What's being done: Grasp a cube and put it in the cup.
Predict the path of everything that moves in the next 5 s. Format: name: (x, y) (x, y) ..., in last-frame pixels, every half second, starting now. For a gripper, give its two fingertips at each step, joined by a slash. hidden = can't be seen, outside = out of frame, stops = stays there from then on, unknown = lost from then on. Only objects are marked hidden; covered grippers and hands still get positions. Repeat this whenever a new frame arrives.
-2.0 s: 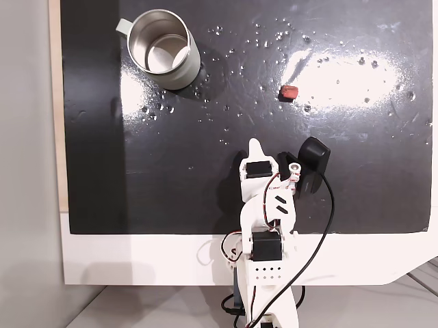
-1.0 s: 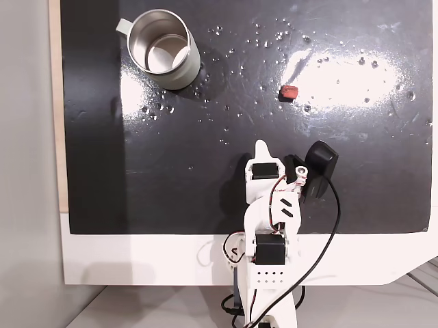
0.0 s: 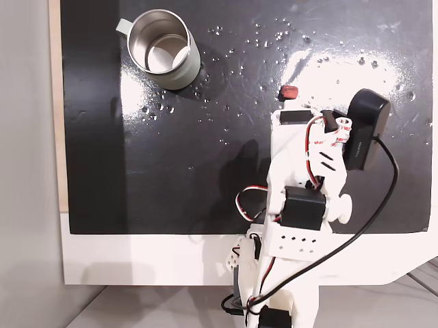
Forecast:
gripper: (290, 104)/(290, 104) (304, 95)/(304, 95) (302, 88)/(302, 88) (301, 86)/(301, 86) (299, 90)/(300, 65) (296, 96)/(296, 68) (293, 101)/(292, 73) (290, 104)/(289, 77) (288, 105)/(287, 82) (289, 106)/(288, 93) (290, 106)/(290, 97)

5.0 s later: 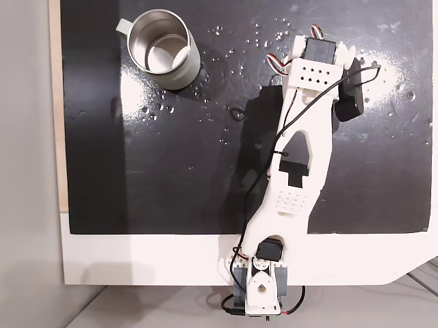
gripper: (290, 106)/(290, 97) (288, 103)/(288, 94) (291, 89)/(291, 79) (290, 81)/(290, 69) (285, 78)/(285, 65) (254, 51)/(252, 38) (222, 37)/(220, 24) (183, 28)/(178, 16) (166, 34)/(161, 23) (153, 39)/(147, 29) (152, 40)/(142, 22)

